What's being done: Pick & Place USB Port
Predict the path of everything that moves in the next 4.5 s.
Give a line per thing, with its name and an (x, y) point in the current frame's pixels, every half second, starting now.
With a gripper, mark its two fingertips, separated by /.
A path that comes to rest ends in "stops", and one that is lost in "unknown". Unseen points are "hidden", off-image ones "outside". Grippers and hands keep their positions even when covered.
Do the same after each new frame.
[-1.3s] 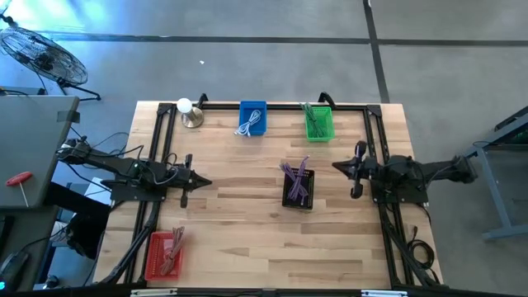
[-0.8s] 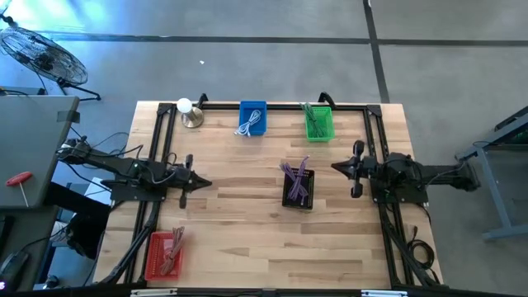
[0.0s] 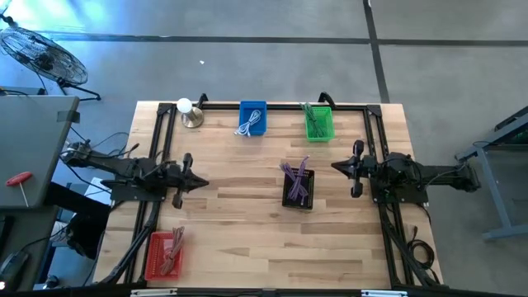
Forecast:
robot's left gripper: (210, 185)/(210, 185) (208, 174)/(208, 174) stops

